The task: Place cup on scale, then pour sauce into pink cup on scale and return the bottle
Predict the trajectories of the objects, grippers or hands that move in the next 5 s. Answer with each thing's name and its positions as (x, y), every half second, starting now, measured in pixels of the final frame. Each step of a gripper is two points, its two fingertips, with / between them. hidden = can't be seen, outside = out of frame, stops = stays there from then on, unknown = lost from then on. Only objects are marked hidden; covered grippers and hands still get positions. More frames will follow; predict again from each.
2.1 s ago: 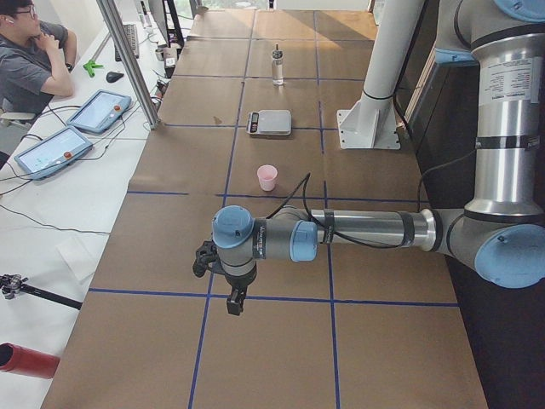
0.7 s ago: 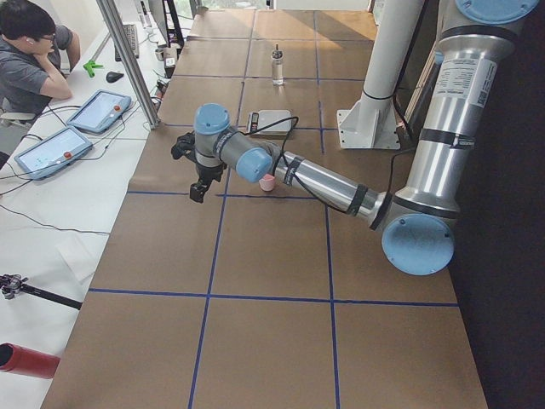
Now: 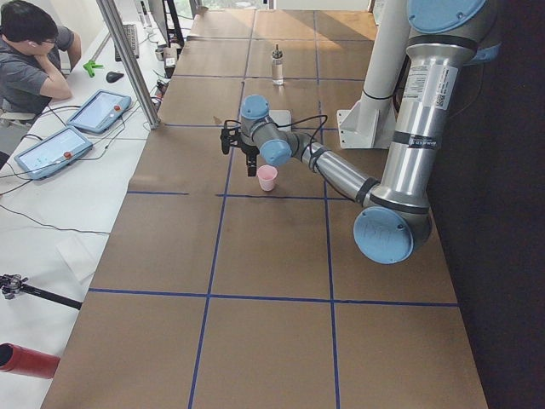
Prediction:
pink cup: (267, 177) (267, 177) (267, 177) (267, 177) (266, 165) (263, 135) (264, 118) (268, 115) (273, 112) stops
robot's left gripper: (250, 176)/(250, 155) (266, 184)/(263, 165) (270, 190)/(267, 172) (272, 192)/(269, 175) (271, 181)/(270, 180) (267, 147)/(266, 147) (270, 117)/(269, 116) (278, 115)/(278, 114) (279, 114)/(278, 114) (281, 116)/(277, 108) (277, 105)/(271, 90)

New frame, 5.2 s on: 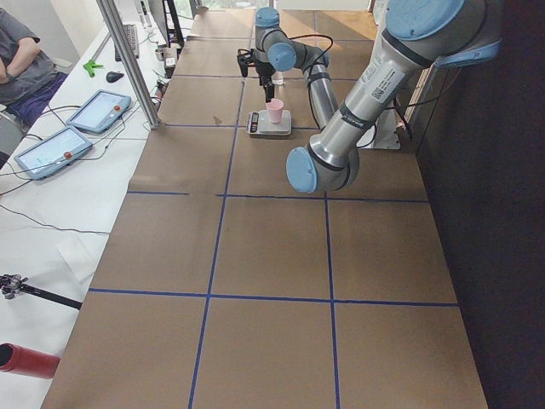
clear glass sauce bottle: (278, 66) (278, 66) (278, 66) (278, 66) (278, 66) (278, 66) (278, 66) (278, 66) (272, 63) (265, 58) (259, 53)
robot's left gripper: (267, 103)/(262, 87) (250, 109)/(248, 92) (231, 131)/(234, 114) (222, 157)/(231, 140) (220, 179)/(233, 163) (217, 184)/(229, 168) (215, 185)/(228, 168) stops
robot's right gripper: (277, 1)/outside (284, 23)/(286, 17) (292, 49)/(294, 42) (290, 64)/(292, 55) (285, 68)/(286, 58) (281, 72)/(281, 61) (276, 72)/(276, 62) (274, 73)/(274, 62) (268, 70)/(269, 62) (260, 59)/(258, 51) (255, 59)/(251, 49)

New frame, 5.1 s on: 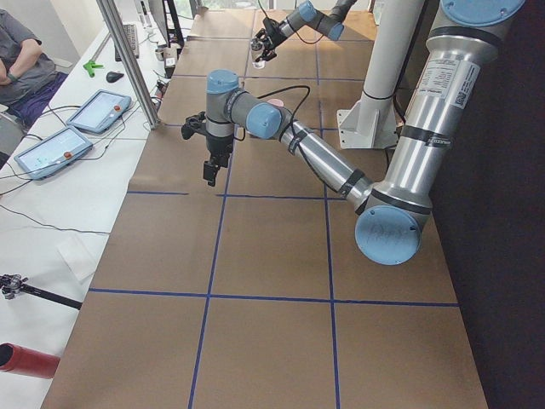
clear glass sauce bottle: (257, 52) (260, 59) (263, 67) (265, 72) (263, 71) (262, 69) (263, 71) (265, 72) (267, 73) (268, 70) (269, 65)
robot's right gripper: (256, 60)/(251, 50) (259, 72)/(255, 59) (264, 78)/(259, 65) (262, 80)/(258, 68) (259, 75)/(256, 65) (258, 71)/(255, 63) (258, 70)/(255, 62) (261, 76)/(258, 66) (265, 81)/(261, 68) (269, 76)/(265, 61) (267, 71)/(265, 59)

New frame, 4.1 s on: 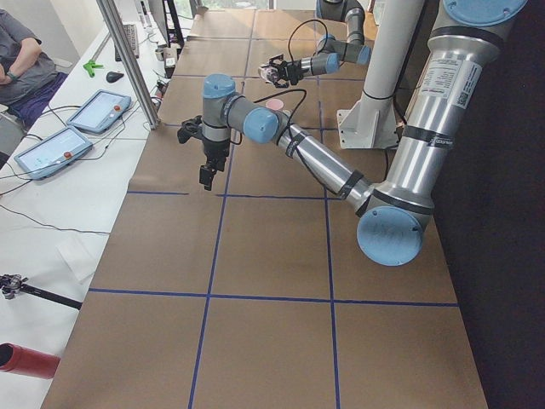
clear glass sauce bottle: (267, 73) (268, 68) (269, 63) (269, 61) (269, 59) (268, 57) (269, 60) (270, 62) stops
robot's right gripper: (266, 81)/(262, 67) (269, 74)/(266, 60) (266, 70)/(265, 58) (265, 68)/(265, 58) (264, 63)/(266, 56) (263, 61)/(266, 54) (264, 62)/(267, 56) (265, 65)/(269, 58) (266, 66)/(269, 59) (267, 67)/(271, 58) (273, 69)/(277, 59)

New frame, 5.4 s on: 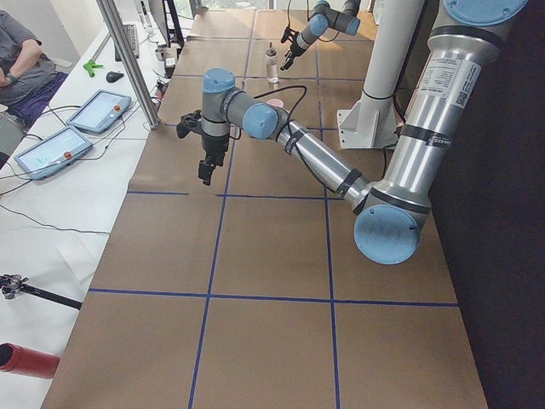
robot's left gripper: (207, 184)/(219, 167) (207, 184)/(219, 167) (208, 182)/(221, 164) (207, 182)/(219, 164) (200, 237)/(217, 216) (201, 267)/(217, 241) (204, 283)/(219, 256) (217, 300)/(230, 272) (221, 307)/(234, 277) (223, 309)/(236, 279) (223, 307)/(232, 277)
robot's right gripper: (282, 69)/(286, 57) (292, 53)/(293, 40) (283, 21)/(281, 11) (274, 2)/outside (273, 4)/outside (270, 8)/(267, 2) stops

